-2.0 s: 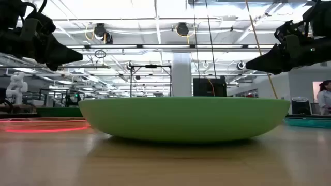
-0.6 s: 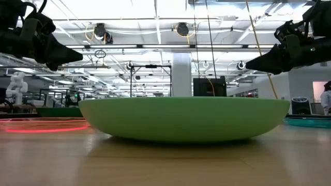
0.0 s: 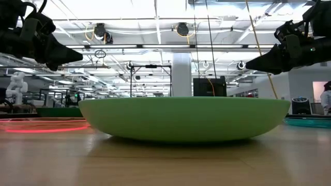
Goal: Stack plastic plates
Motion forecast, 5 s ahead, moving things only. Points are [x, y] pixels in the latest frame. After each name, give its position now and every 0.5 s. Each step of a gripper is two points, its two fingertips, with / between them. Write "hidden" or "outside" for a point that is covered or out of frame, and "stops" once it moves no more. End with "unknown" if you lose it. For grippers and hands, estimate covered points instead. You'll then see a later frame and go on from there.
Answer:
robot's left gripper: [83, 58]/[82, 56] [84, 49]/[83, 47] [84, 30]/[83, 27] [88, 25]/[87, 22] [104, 44]/[104, 41] [112, 59]/[112, 57] [132, 77]/[132, 76] [149, 78]/[150, 76] [145, 95]/[149, 92] [145, 99]/[150, 98] [144, 113]/[149, 114]
robot's right gripper: [248, 73]/[248, 75] [248, 71]/[247, 72] [249, 39]/[246, 44] [251, 21]/[248, 28] [250, 15]/[247, 22] [248, 17]/[246, 24] [248, 18]/[246, 24] [247, 21]/[246, 27] [247, 22]/[246, 27] [246, 23]/[245, 28] [245, 26]/[245, 30]

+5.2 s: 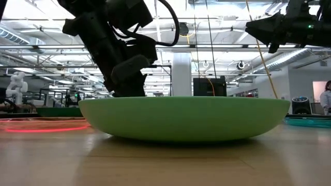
light green plate: [185, 118] [186, 118] [183, 116] [166, 89] [142, 74] [119, 79] [110, 79] [105, 76] [99, 74] [92, 78] [85, 85]
robot's left gripper: [144, 114]/[148, 114] [146, 113]/[146, 113] [148, 104]/[148, 104] [147, 68]/[147, 68] [129, 60]/[129, 60] [104, 66]/[104, 66] [84, 72]/[85, 72] [83, 72]/[83, 72] [79, 63]/[79, 63] [73, 64]/[73, 64] [71, 64]/[72, 65]
robot's right gripper: [246, 26]/[245, 30] [245, 27]/[245, 31] [245, 27]/[245, 32] [245, 29]/[245, 34] [245, 30]/[244, 34] [244, 35]/[244, 39] stops

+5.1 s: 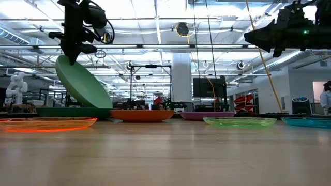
light green plate: [84, 86] [83, 86] [82, 86] [82, 86] [81, 86] [82, 86] [82, 86] [81, 91] [80, 100] [78, 109] [78, 111]
robot's left gripper: [71, 64]/[72, 65] [71, 64]/[72, 65] [71, 64]/[72, 65] [71, 64]/[72, 65] [71, 64]/[72, 65] [71, 64]/[73, 65] [71, 64]/[73, 65] [70, 64]/[74, 65] [70, 64]/[74, 65] [100, 60]/[103, 61] [109, 71]/[110, 71]

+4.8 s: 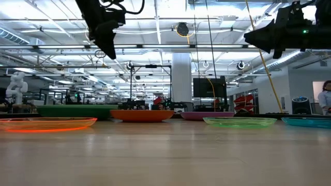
robot's left gripper: [114, 59]/[115, 59] [110, 85]/[110, 85] [130, 70]/[131, 68] [139, 69]/[139, 67] [148, 84]/[148, 84] [147, 95]/[148, 97] [149, 105]/[151, 109] [148, 111]/[150, 115] [147, 114]/[149, 119] stops
robot's right gripper: [243, 37]/[244, 40] [239, 39]/[239, 44] [232, 47]/[232, 52] [230, 42]/[230, 46] [229, 40]/[230, 43] [229, 40]/[230, 44] [230, 44]/[231, 47] stops

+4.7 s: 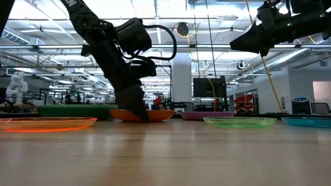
opaque orange plate: [142, 115] [142, 115] [146, 95] [134, 68] [118, 66] [106, 76] [97, 85] [89, 94] [83, 100] hidden hidden
robot's left gripper: [148, 116]/[148, 118] [148, 116]/[148, 116] [150, 95]/[150, 95] [139, 52]/[139, 52] [105, 65]/[105, 65] [111, 74]/[110, 74] [99, 94]/[99, 94] [96, 96]/[96, 96] [97, 96]/[97, 96] [97, 96]/[98, 96] [115, 90]/[117, 90]
robot's right gripper: [230, 45]/[231, 48] [230, 45]/[231, 48] [230, 45]/[231, 48] [230, 46]/[231, 49] [230, 48]/[231, 50] [231, 51]/[232, 53] stops

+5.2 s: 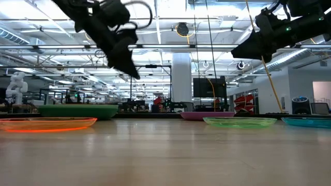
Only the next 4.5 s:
purple plate: [207, 116] [207, 116] [207, 116] [207, 116] [207, 116] [206, 115] [203, 114] [194, 107] [180, 87] [168, 65]
robot's left gripper: [138, 76]/[139, 75] [151, 61]/[151, 61] [140, 74]/[140, 74] [132, 49]/[131, 48] [124, 40]/[123, 38] [125, 40]/[123, 38] [125, 39]/[124, 38] [125, 39]/[124, 38] [126, 38]/[125, 36] [133, 43]/[133, 38]
robot's right gripper: [231, 53]/[233, 56] [227, 63]/[229, 66] [208, 64]/[212, 68] [213, 79]/[219, 81] [228, 99]/[234, 100] [229, 113]/[235, 114] [225, 119]/[228, 120] [214, 110]/[215, 110] [200, 78]/[200, 78] [183, 46]/[183, 46]

